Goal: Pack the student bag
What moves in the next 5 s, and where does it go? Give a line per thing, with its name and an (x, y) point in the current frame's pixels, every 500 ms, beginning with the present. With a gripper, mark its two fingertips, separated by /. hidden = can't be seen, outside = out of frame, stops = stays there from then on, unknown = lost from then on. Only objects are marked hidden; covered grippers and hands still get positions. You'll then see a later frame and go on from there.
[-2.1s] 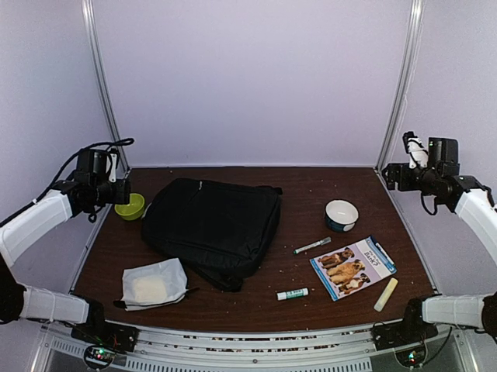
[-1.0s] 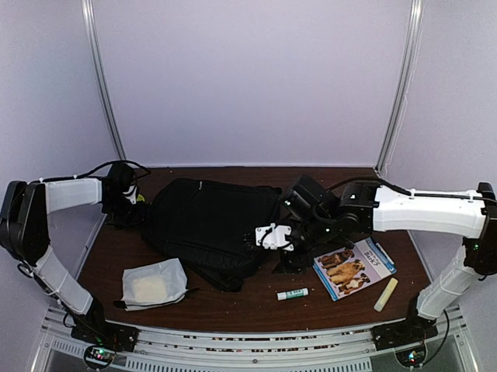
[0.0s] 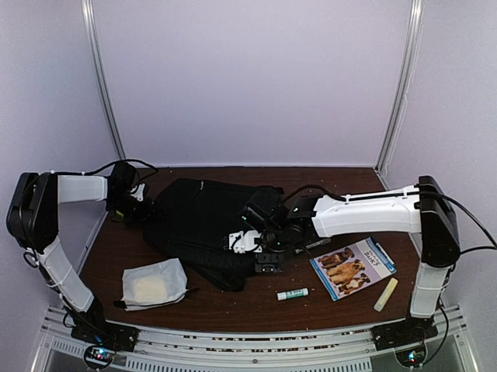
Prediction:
black backpack: (214, 228) (225, 207) (235, 202) (235, 202) (235, 202) (241, 206) (250, 211) (251, 212) (251, 212) (250, 213) (244, 217)
robot's left gripper: (147, 225)/(166, 218) (172, 231)/(188, 228) (186, 227)/(201, 228) (166, 170)/(188, 171) (172, 177)/(193, 176) (180, 192)/(198, 189) (193, 219)/(211, 219) (186, 224)/(206, 224) (188, 213)/(211, 214) (193, 226)/(214, 225) (193, 243)/(213, 241)
robot's right gripper: (260, 265)/(259, 231) (291, 214)/(301, 187) (293, 204)/(306, 179) (297, 190)/(313, 166) (295, 218)/(306, 201) (278, 228)/(288, 219) (275, 225)/(287, 216) (270, 226)/(282, 216) (292, 202)/(314, 192) (287, 212)/(309, 207) (276, 212)/(297, 208)

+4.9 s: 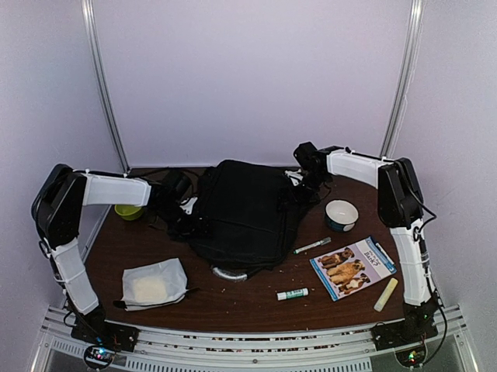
book with dogs on the cover: (353, 268) (353, 268) (353, 268) (353, 268) (353, 268) (353, 268) (353, 268) (353, 268) (352, 268) (347, 268) (342, 268)
robot's left gripper: (193, 241)/(213, 238) (188, 250)/(209, 249) (179, 238)/(202, 238) (177, 212)/(194, 214) (247, 216)/(260, 225) (289, 249)/(302, 261) (294, 263)/(303, 273) (296, 267)/(307, 281) stops
robot's right gripper: (278, 212)/(299, 208) (269, 210)/(289, 207) (275, 195)/(295, 188) (337, 189)/(355, 178) (399, 238)/(413, 228) (404, 264)/(413, 257) (400, 269)/(406, 266) (396, 270)/(400, 268) (392, 270)/(396, 269) (385, 271)/(390, 269) (379, 268)/(383, 266)

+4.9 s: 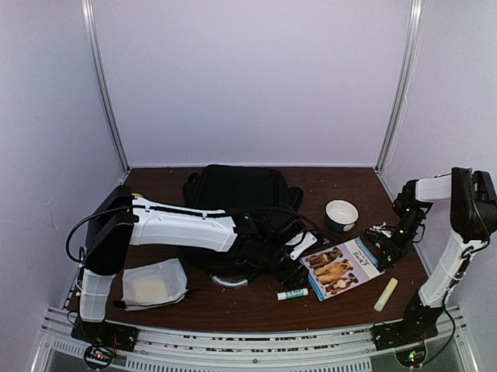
robot's left gripper: (295, 270)/(306, 284) (295, 267)/(309, 282) (299, 265)/(312, 275) (295, 256)/(308, 261) (306, 267)/(317, 275) (296, 263)/(310, 271) (301, 247)/(315, 252) (301, 254)/(316, 258) (297, 257)/(312, 261) (299, 263)/(311, 264) (303, 265)/(308, 264)
robot's right gripper: (380, 270)/(383, 268) (380, 261)/(382, 260) (376, 258)/(382, 256) (365, 243)/(370, 237) (362, 246)/(365, 234) (375, 272)/(379, 260) (379, 271)/(382, 261) (375, 260)/(379, 248) (373, 267)/(378, 256) stops

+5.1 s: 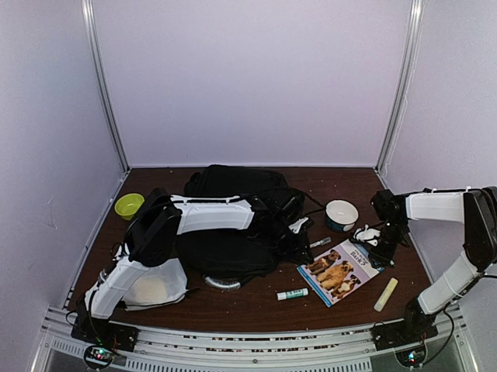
robot's left gripper: (308, 264)/(313, 263) (300, 259)/(310, 260) (304, 266)/(308, 269) (327, 272)/(333, 284) (296, 267)/(307, 284) (283, 246)/(297, 253) (289, 246)/(303, 252) (289, 248)/(304, 253) (289, 249)/(304, 254) (290, 250)/(305, 255) (294, 254)/(309, 258)
robot's right gripper: (373, 267)/(377, 256) (370, 260)/(377, 248) (352, 241)/(358, 231) (353, 247)/(358, 237) (361, 251)/(366, 240) (347, 287)/(345, 271) (335, 301)/(330, 288) (335, 306)/(330, 294) (333, 300)/(331, 295) (333, 292)/(333, 292) (333, 278)/(333, 278)

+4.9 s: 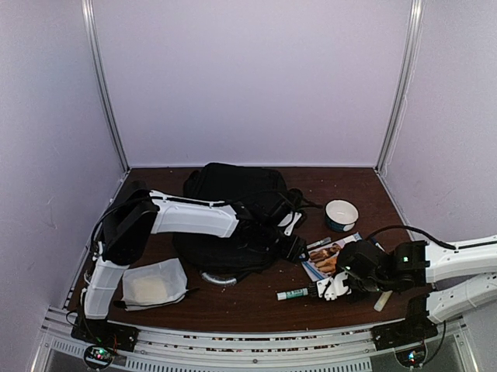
robot's left gripper: (293, 254)/(308, 259) (296, 253)/(311, 256) (299, 253)/(313, 257) (278, 254)/(289, 265) (298, 241)/(305, 257) (308, 246)/(313, 260) (318, 246)/(318, 246) (317, 246)/(317, 246) (310, 238)/(316, 251) (294, 218)/(306, 228) (294, 247)/(307, 246)
robot's right gripper: (333, 280)/(333, 280) (330, 275)/(329, 263) (330, 267)/(330, 256) (333, 260)/(334, 250) (338, 253)/(339, 243) (337, 247)/(339, 237) (343, 247)/(346, 236) (343, 250)/(345, 238) (340, 248)/(340, 248) (345, 240)/(345, 239) (346, 246)/(346, 246)

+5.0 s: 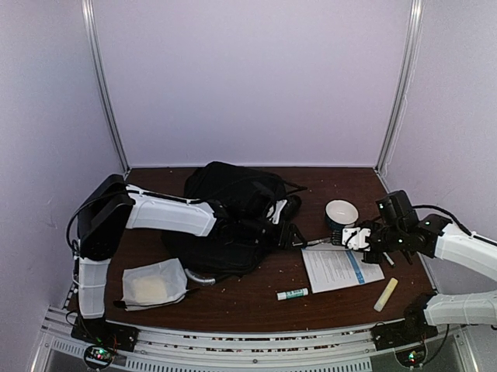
robot's left gripper: (293, 246)/(306, 245) (296, 257)/(308, 249) (291, 252)/(303, 243) (298, 246)/(308, 237) (298, 252)/(307, 244) (302, 249)/(306, 245) (307, 248)/(310, 244) (308, 250)/(312, 246) (311, 247)/(314, 245) (310, 250)/(311, 250) (313, 237)/(313, 237)
robot's right gripper: (346, 247)/(346, 246) (346, 249)/(346, 249) (345, 251)/(345, 251) (345, 252)/(345, 252) (345, 252)/(345, 252) (345, 258)/(345, 257) (346, 264)/(346, 264) (346, 265)/(346, 265) (346, 267)/(346, 266) (345, 267)/(345, 266) (349, 264)/(347, 242)

